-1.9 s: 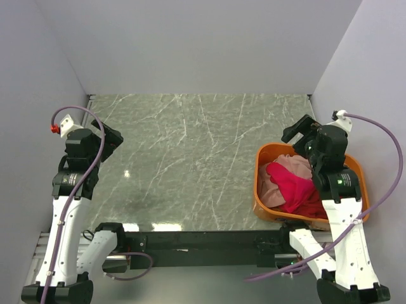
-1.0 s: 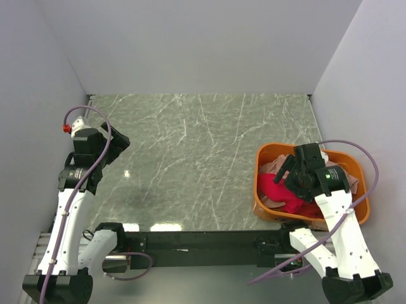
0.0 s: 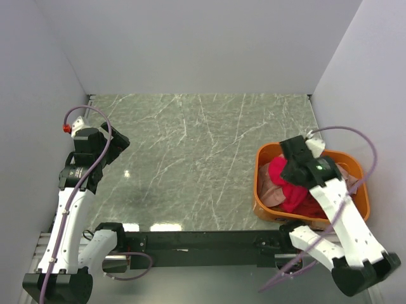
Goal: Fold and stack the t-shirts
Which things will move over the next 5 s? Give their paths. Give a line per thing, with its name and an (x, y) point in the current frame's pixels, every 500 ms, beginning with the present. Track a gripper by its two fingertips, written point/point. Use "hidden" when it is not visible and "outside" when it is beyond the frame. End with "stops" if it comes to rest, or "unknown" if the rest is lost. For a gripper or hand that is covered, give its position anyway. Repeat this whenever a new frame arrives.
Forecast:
crimson t-shirt: (293, 184) (305, 165) (317, 142) (302, 111) (242, 102) (199, 132) (197, 165) (198, 166) (198, 166) (181, 145) (171, 118)
pale pink t-shirt: (296, 178) (292, 173) (291, 170) (290, 168) (286, 164) stops
dark red t-shirt: (315, 200) (316, 200) (316, 198) (312, 194) (307, 191) stops
robot's left gripper: (109, 154)/(127, 138) (108, 154)/(126, 138) (107, 154)/(124, 138) (107, 154)/(124, 138) (107, 153)/(124, 137) (106, 155)/(123, 139) (121, 170)/(135, 154) (141, 168)/(151, 156) (149, 155)/(149, 155) (110, 119)/(110, 119) (109, 75)/(109, 75)
robot's right gripper: (289, 177)/(289, 177) (306, 132)/(306, 132) (332, 85)/(332, 85) (323, 4)/(323, 4) outside (145, 33)/(145, 33) (197, 129)/(197, 129) (216, 137)/(216, 137) (220, 141)/(220, 141) (240, 123)/(240, 123) (234, 60)/(234, 60)

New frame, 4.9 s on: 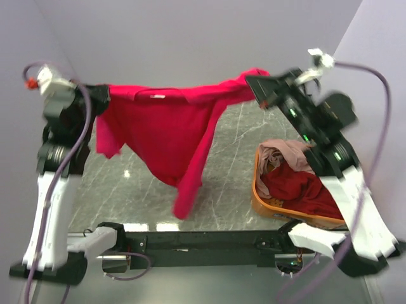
crimson t-shirt: (171, 127) (169, 93) (181, 98) (182, 142) (183, 155) (183, 154) (177, 159) (165, 162) (159, 162) (159, 161) (163, 154)
robot's left gripper: (106, 85)/(106, 85) (104, 38)/(104, 38) (97, 100)/(98, 100) (109, 179)/(123, 160) (122, 179)/(136, 161) (128, 177)/(141, 161) (122, 158)/(136, 145) (130, 122)/(144, 111) (122, 125)/(137, 113) (122, 163)/(137, 150) (121, 153)/(136, 140)
robot's right gripper: (245, 74)/(245, 74) (220, 38)/(220, 38) (229, 97)/(229, 97) (216, 168)/(229, 167) (197, 147)/(213, 146) (196, 158)/(212, 156) (181, 182)/(197, 177) (130, 212)/(143, 201) (181, 143)/(198, 141) (181, 130)/(197, 129) (193, 133)/(209, 133)

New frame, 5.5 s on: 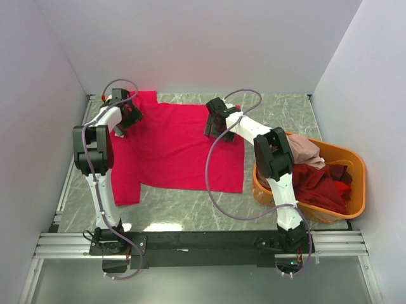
crimson t-shirt: (168, 146) (167, 144) (167, 144) (167, 144) (166, 146) (164, 148) (164, 149) (164, 149) (165, 151) (166, 155) (169, 153)
robot's left gripper: (126, 133)/(140, 121) (124, 129)/(139, 118) (112, 173)/(125, 155) (115, 203)/(124, 184) (117, 191)/(117, 191) (115, 201)/(115, 201) (113, 201)/(113, 201) (112, 202)/(112, 202) (112, 201)/(112, 201) (109, 200)/(109, 200) (112, 191)/(112, 191)
robot's right gripper: (210, 137)/(226, 141) (206, 123)/(223, 126) (205, 132)/(224, 134) (213, 161)/(232, 160) (214, 171)/(233, 168) (212, 195)/(230, 190) (218, 197)/(233, 189) (220, 195)/(234, 189) (220, 195)/(226, 193) (226, 208)/(226, 208) (226, 195)/(226, 195)

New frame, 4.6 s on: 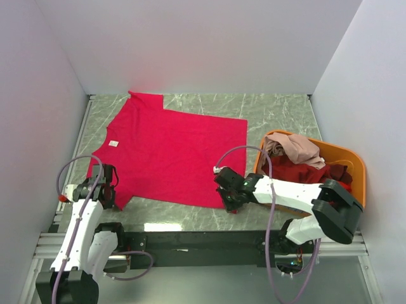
crimson t-shirt: (166, 156) (170, 152) (171, 148) (172, 145) (172, 141) stops
robot's left gripper: (109, 199)/(109, 199) (113, 188)/(113, 188) (112, 163)/(112, 163) (118, 149)/(118, 149) (122, 139)/(122, 139) (122, 138)/(128, 128) (119, 135)/(131, 119) (124, 147)/(136, 132) (132, 132)/(145, 118) (134, 124)/(147, 111) (131, 133)/(145, 120)
robot's right gripper: (227, 209)/(227, 209) (225, 192)/(225, 192) (230, 177)/(230, 177) (230, 167)/(230, 167) (230, 158)/(230, 158) (231, 151)/(231, 151) (216, 150)/(232, 148) (206, 172)/(222, 169) (208, 172)/(223, 169) (209, 170)/(225, 167) (210, 174)/(226, 172)

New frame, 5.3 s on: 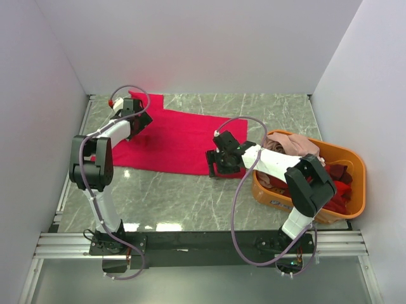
crimson t-shirt: (172, 139) (172, 139) (172, 139) (172, 139) (170, 149) (166, 164) (165, 167) stops
robot's left gripper: (132, 135)/(147, 122) (126, 132)/(140, 119) (115, 113)/(129, 100) (115, 138)/(129, 124) (112, 159)/(125, 144) (106, 192)/(118, 175) (100, 158)/(112, 139) (108, 122)/(122, 109) (114, 120)/(125, 112) (118, 120)/(120, 119) (118, 124)/(118, 124)
robot's right gripper: (211, 176)/(226, 173) (213, 176)/(228, 173) (215, 175)/(231, 172) (215, 164)/(231, 161) (212, 170)/(228, 168) (214, 188)/(229, 185) (210, 164)/(227, 161) (214, 144)/(232, 144) (215, 148)/(231, 147) (214, 150)/(231, 149) (217, 130)/(232, 132)

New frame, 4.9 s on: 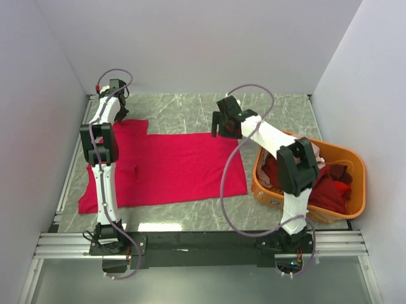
crimson t-shirt: (165, 167) (165, 167) (165, 167) (165, 168) (165, 168) (164, 173) (165, 178) (165, 181) (165, 181) (163, 181) (159, 182)
robot's left gripper: (119, 121)/(119, 121) (116, 123)/(116, 123) (118, 124)/(118, 124) (117, 126)/(117, 126) (109, 125)/(109, 125) (106, 147)/(106, 147) (102, 173)/(102, 173) (102, 192)/(103, 189) (98, 194)/(103, 170) (119, 182)/(130, 164) (109, 185)/(118, 166)
robot's right gripper: (215, 136)/(232, 137) (220, 126)/(234, 128) (223, 132)/(234, 134) (228, 134)/(228, 135) (227, 138)/(227, 138) (227, 142)/(227, 142) (230, 146)/(230, 146) (229, 156)/(238, 156) (222, 152)/(237, 152) (204, 161)/(218, 159) (226, 158)/(240, 158)

